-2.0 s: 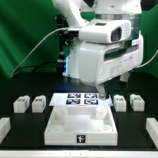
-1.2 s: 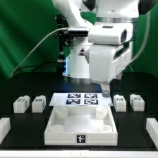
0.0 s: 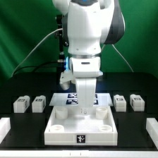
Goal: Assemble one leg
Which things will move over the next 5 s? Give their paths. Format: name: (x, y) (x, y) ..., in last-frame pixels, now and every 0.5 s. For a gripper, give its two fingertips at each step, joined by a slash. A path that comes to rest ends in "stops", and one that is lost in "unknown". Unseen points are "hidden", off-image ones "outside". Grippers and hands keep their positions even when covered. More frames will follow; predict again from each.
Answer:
white square tabletop: (81, 125) (81, 125) (81, 124) (89, 127) (99, 131) (106, 133) (113, 135) (119, 137) stops
robot gripper: (85, 115)/(86, 101) (84, 116)/(85, 110) (84, 114)/(84, 111) (91, 117)/(91, 114) (100, 120)/(100, 117) (107, 124)/(106, 118) (113, 128)/(111, 118) (119, 132)/(116, 118) (118, 132)/(115, 117) (118, 133)/(115, 117) (121, 115)/(133, 103)

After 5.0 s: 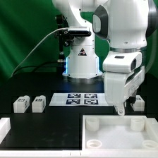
white table leg with tags: (137, 103) (137, 103) (137, 103) (137, 103) (137, 103) (138, 103) (139, 102) (139, 102) (140, 99) (142, 87) (144, 80)
robot gripper: (121, 115)/(133, 103) (125, 109)/(151, 100) (129, 105)/(154, 100) (130, 100)/(155, 99) (127, 100)/(151, 100) (128, 103)/(148, 103) (132, 104)/(143, 103) (133, 104)/(144, 103) (134, 101)/(145, 101) (137, 90)/(149, 89) (139, 81)/(151, 79)

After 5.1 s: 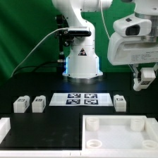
white table leg with tags: (145, 79) (147, 76) (148, 86) (151, 98) (153, 110) (155, 119) (154, 122) (153, 123) (150, 126) (150, 128) (150, 128)
robot gripper: (139, 79)/(152, 78) (139, 71)/(154, 70) (140, 80)/(156, 79) (142, 92)/(157, 90) (146, 104)/(157, 103) (148, 113)/(157, 112) (147, 116)/(157, 114) (146, 117)/(157, 115) (142, 119)/(157, 118) (142, 121)/(157, 120) (139, 122)/(157, 121)

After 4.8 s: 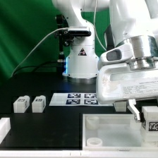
robot gripper: (143, 121)/(157, 120) (133, 124)/(157, 121) (133, 124)/(157, 121) (136, 116)/(157, 113) (137, 112)/(157, 108) (135, 114)/(157, 109) (133, 119)/(157, 114) (138, 120)/(157, 117) (139, 119)/(157, 119) (140, 118)/(156, 122) (145, 117)/(153, 124)

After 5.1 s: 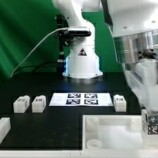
robot gripper: (147, 117)/(153, 125) (142, 113)/(157, 129) (132, 120)/(157, 123) (136, 122)/(157, 123) (141, 121)/(156, 125) (141, 118)/(154, 128) (143, 115)/(157, 131) (135, 120)/(157, 125) (136, 123)/(157, 123) (141, 122)/(157, 125) (142, 120)/(152, 130)

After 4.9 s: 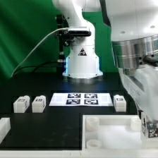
robot gripper: (143, 120)/(152, 130) (140, 121)/(156, 130) (139, 121)/(157, 130) (141, 121)/(157, 129) (143, 121)/(157, 128) (147, 122)/(157, 131) (149, 121)/(153, 131) (146, 118)/(157, 136) (137, 121)/(157, 131) (138, 123)/(157, 128) (144, 125)/(157, 132)

